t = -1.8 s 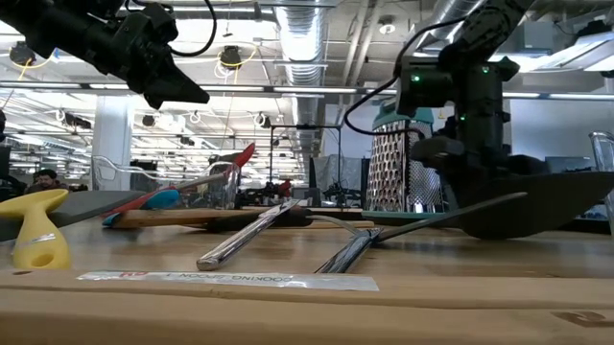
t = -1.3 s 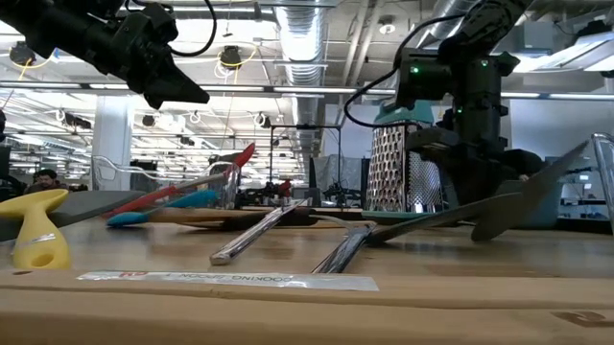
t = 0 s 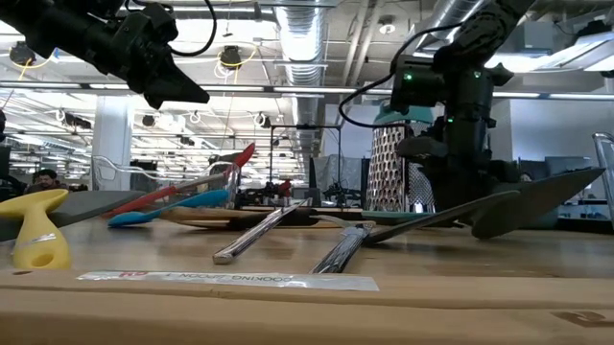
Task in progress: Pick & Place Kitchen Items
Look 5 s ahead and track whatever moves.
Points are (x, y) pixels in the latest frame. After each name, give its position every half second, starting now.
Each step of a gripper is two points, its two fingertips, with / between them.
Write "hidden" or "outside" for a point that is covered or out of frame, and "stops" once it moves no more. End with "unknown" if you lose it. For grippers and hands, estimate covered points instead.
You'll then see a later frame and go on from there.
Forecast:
robot's right gripper: (441, 225)/(455, 227) (421, 219)/(434, 223) (441, 225)/(457, 227) (442, 209)/(457, 211) (440, 204)/(454, 206) (437, 221)/(451, 220) (431, 212)/(440, 209) (451, 210)/(454, 207) (482, 205)/(482, 205) (448, 199)/(448, 199) (448, 199)/(451, 199)

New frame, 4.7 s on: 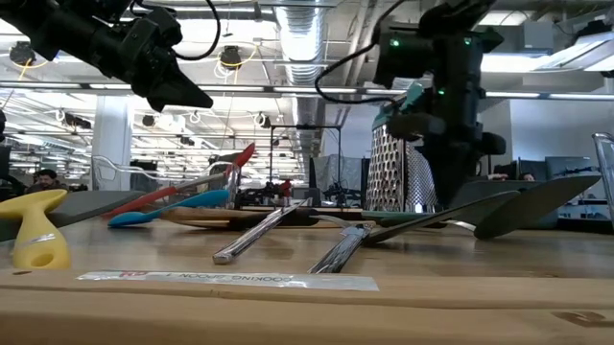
large dark serving spoon with black handle: (492, 210) (492, 210) (492, 210) (492, 210) (492, 210) (493, 209) (488, 181) (472, 120) (477, 64) (558, 45) (591, 85)
robot's right gripper: (441, 205)/(441, 205) (449, 202)/(458, 202) (437, 201)/(457, 202) (446, 222)/(463, 222) (447, 247)/(461, 244) (444, 228)/(449, 227) (436, 221)/(441, 222) (379, 155)/(384, 156) (417, 76)/(423, 78) (537, 47)/(547, 50) outside

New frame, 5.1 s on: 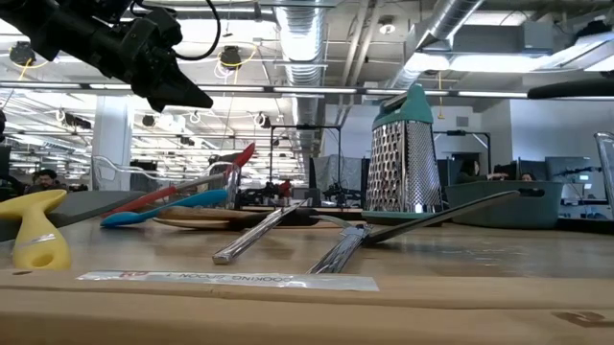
large dark serving spoon with black handle: (591, 86) (599, 85) (600, 111) (602, 125) stops
robot's left gripper: (212, 103)/(212, 103) (212, 103)/(212, 103) (212, 103)/(212, 103) (212, 103)/(212, 102) (212, 103)/(212, 103) (212, 103)/(212, 103) (212, 103)/(212, 103) (212, 103)/(212, 103) (210, 97)/(210, 97) (205, 89)/(204, 89) (215, 112)/(215, 112)
robot's right gripper: outside outside outside outside outside (431, 2)/(433, 7) (371, 42)/(372, 43) (326, 96)/(326, 97) (311, 125)/(311, 125) (319, 123)/(319, 123) (327, 174)/(327, 174)

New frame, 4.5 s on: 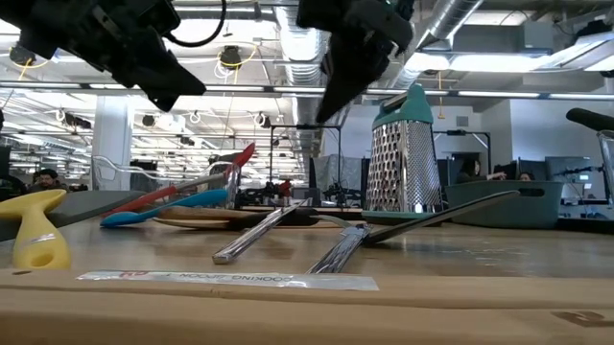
robot's left gripper: (205, 89)/(204, 89) (215, 112)/(215, 112) (208, 109)/(208, 109) (202, 108)/(202, 108) stops
robot's right gripper: (319, 123)/(319, 123) (327, 174)/(327, 174) (324, 193)/(324, 193) (329, 201)/(329, 201) (329, 192)/(329, 192) (326, 189)/(331, 200) (314, 186)/(324, 203) (314, 193)/(327, 212) (296, 201)/(308, 219) (292, 196)/(303, 213) (291, 195)/(302, 213)

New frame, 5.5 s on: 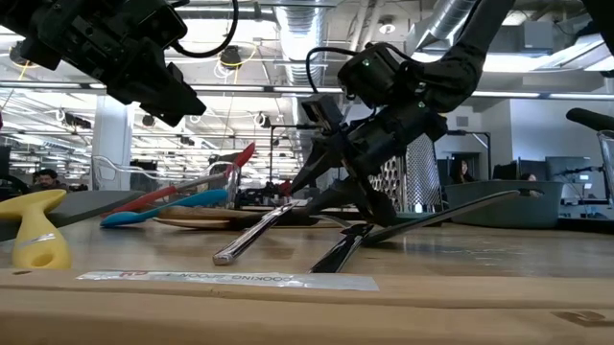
steel knife: (262, 227) (262, 227) (283, 217) (304, 206) (319, 197) (310, 193) (306, 189) (304, 188) (299, 186) (299, 183) (299, 180)
steel fork: (346, 243) (345, 243) (358, 243) (371, 243) (381, 242) stops
robot's left gripper: (203, 107)/(203, 107) (203, 108)/(203, 107) (203, 108)/(203, 107) (203, 108)/(203, 107) (214, 113)/(214, 113) (251, 125)/(251, 125) (287, 151)/(288, 143) (284, 182)/(289, 151) (297, 173)/(306, 145) (296, 194)/(306, 171) (314, 185)/(319, 171)
robot's right gripper: (288, 193)/(299, 210) (274, 206)/(286, 222) (278, 213)/(281, 216) (277, 200)/(277, 200) (275, 155)/(275, 155) (270, 145)/(270, 145) (266, 137)/(266, 137) (266, 136)/(266, 136) (263, 128)/(263, 128) stops

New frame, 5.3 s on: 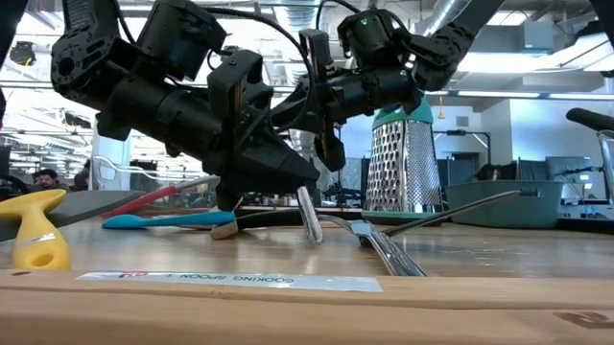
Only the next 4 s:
steel knife: (298, 178) (298, 176) (279, 142) (247, 94) (256, 64) (272, 36) (285, 32) (287, 35) (287, 40)
robot's left gripper: (315, 180)/(316, 178) (314, 173)/(314, 172) (305, 123)/(305, 122) (263, 103)/(263, 103) (274, 69)/(274, 69) (289, 33)/(289, 33) (303, 27)/(303, 27) (302, 32)/(302, 32) (302, 34)/(302, 34)
robot's right gripper: (261, 123)/(261, 123) (258, 99)/(258, 99) (267, 84)/(267, 94) outside (356, 49)/(356, 49) (375, 50)/(375, 51) (355, 69)/(355, 70) (313, 59)/(314, 70) (286, 59)/(286, 80)

